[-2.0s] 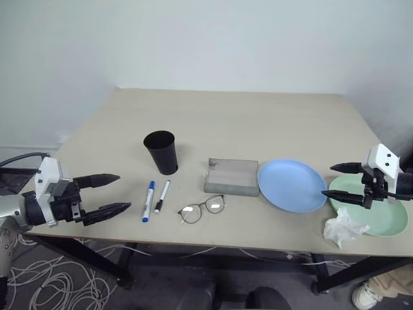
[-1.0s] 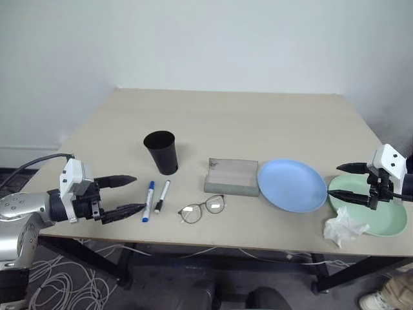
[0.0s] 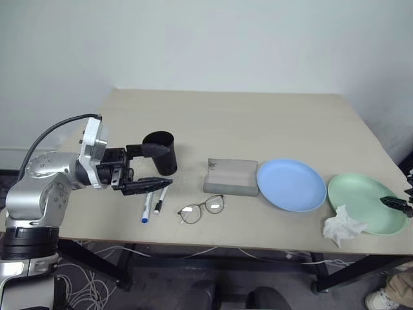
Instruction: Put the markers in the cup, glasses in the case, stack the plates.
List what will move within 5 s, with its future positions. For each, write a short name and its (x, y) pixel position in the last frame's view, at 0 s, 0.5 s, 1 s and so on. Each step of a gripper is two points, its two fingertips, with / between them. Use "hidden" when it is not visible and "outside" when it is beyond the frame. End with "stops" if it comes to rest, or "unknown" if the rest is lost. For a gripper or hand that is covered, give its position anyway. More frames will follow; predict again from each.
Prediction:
green plate: (368, 205) (368, 205) (368, 205) (363, 202) (361, 158) (304, 176) (290, 182) stops
left gripper: (171, 150)/(173, 181) (172, 154)/(174, 184) (172, 156)/(175, 187) (171, 154)/(175, 185) (170, 154)/(175, 184) (169, 156)/(174, 185) (168, 156)/(174, 185) (168, 156)/(174, 186) (168, 157)/(173, 186) stops
right gripper: (404, 191)/(380, 199) (395, 204)/(388, 198) (392, 209)/(386, 203) (394, 205)/(391, 201) (396, 161)/(394, 158) (333, 170)/(330, 167) (319, 177)/(316, 173) (326, 181)/(323, 178) (340, 200)/(332, 210) (340, 214)/(333, 231) (333, 219)/(328, 235)

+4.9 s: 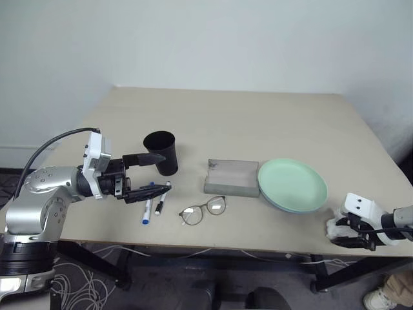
crumpled white tissue: (343, 227) (327, 204) (310, 180) (303, 177) stops
thin-framed glasses: (204, 210) (204, 210) (204, 210) (204, 210) (204, 210) (204, 210) (205, 209) (206, 207) (208, 203) (210, 200) (212, 181)
left gripper: (166, 158)/(172, 187) (165, 159)/(172, 188) (165, 159)/(172, 188) (168, 162)/(175, 191) (182, 168)/(190, 194) (198, 180)/(202, 206) (203, 186)/(206, 211) (207, 186)/(210, 208) (207, 189)/(210, 204) (208, 191)/(210, 200) (208, 178)/(210, 183)
right gripper: (336, 223)/(330, 241) (321, 201)/(317, 213) (306, 179)/(303, 186) (302, 170)/(294, 185) (303, 159)/(294, 181) (291, 163)/(288, 191) (287, 168)/(286, 197) (286, 169)/(286, 199) (285, 169)/(284, 199) (283, 168)/(282, 198) (282, 168)/(280, 198)

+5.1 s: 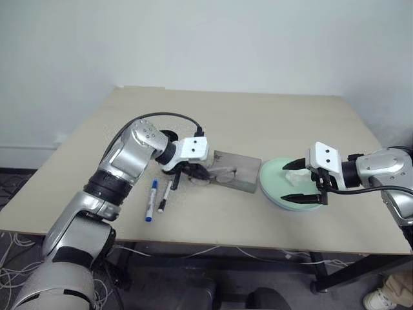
thin-framed glasses: (212, 176) (225, 160) (232, 161) (228, 166) (224, 170) (224, 173) (236, 174) stops
left gripper: (208, 173)/(210, 178) (222, 160)/(224, 163) (228, 161)/(230, 165) (225, 166)/(227, 170) (221, 170)/(223, 175) (220, 169)/(221, 175) (223, 156)/(225, 162) (221, 154)/(223, 159) (212, 164)/(212, 169) (209, 166)/(211, 178) (206, 167)/(211, 185)

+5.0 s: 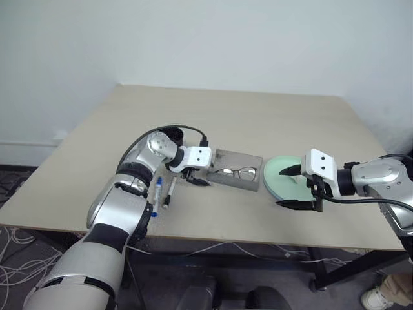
grey glasses case: (235, 170) (235, 170) (234, 172) (232, 175) (232, 176) (232, 176) (232, 176) (232, 176) (232, 176) (233, 178) (233, 184)
left gripper: (206, 167)/(211, 185) (208, 168)/(211, 186) (211, 172)/(211, 187) (214, 182)/(211, 189) (215, 176)/(213, 183) (211, 164)/(211, 173) (203, 139)/(206, 148) (206, 142)/(209, 152) (209, 149)/(210, 158) (212, 158)/(212, 163) (217, 173)/(217, 178)

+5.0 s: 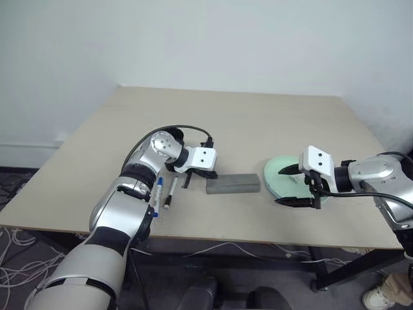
white marker with black cap: (171, 192) (171, 192) (169, 193) (168, 193) (168, 193) (168, 193) (169, 193) (178, 184) (197, 148) (164, 110) (164, 114)
left gripper: (217, 173)/(217, 178) (216, 180)/(216, 183) (202, 178)/(205, 183) (185, 168)/(196, 181) (170, 172)/(190, 183) (161, 178)/(187, 187) (166, 183)/(179, 188) (178, 177)/(183, 180) (198, 144)/(203, 147) (162, 107)/(168, 108) (161, 110)/(167, 111)
right gripper: (277, 173)/(274, 201) (281, 169)/(278, 197) (281, 169)/(278, 196) (281, 170)/(279, 197) (279, 169)/(277, 195) (276, 169)/(275, 195) (275, 168)/(275, 195) (275, 168)/(274, 194) stops

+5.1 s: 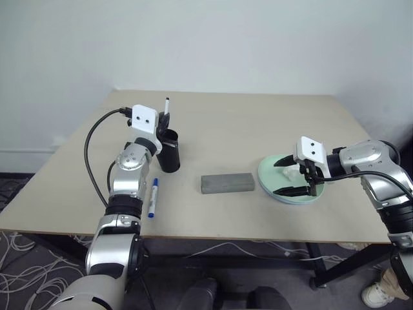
white marker with black cap: (165, 117) (164, 135) (163, 153) stops
left gripper: (163, 113)/(169, 114) (155, 108)/(174, 114) (145, 109)/(177, 119) (129, 136)/(163, 143) (123, 169)/(158, 174) (124, 186)/(157, 190) (131, 188)/(162, 193) (138, 187)/(168, 192) (137, 190)/(163, 193) (141, 192)/(160, 195) (143, 193)/(159, 196)
right gripper: (273, 165)/(272, 192) (275, 155)/(273, 181) (279, 143)/(275, 168) (284, 136)/(281, 161) (286, 135)/(282, 159) (284, 139)/(280, 163) (281, 140)/(277, 164) (279, 141)/(276, 164) (278, 143)/(274, 166) (276, 145)/(272, 169) (274, 147)/(270, 172)

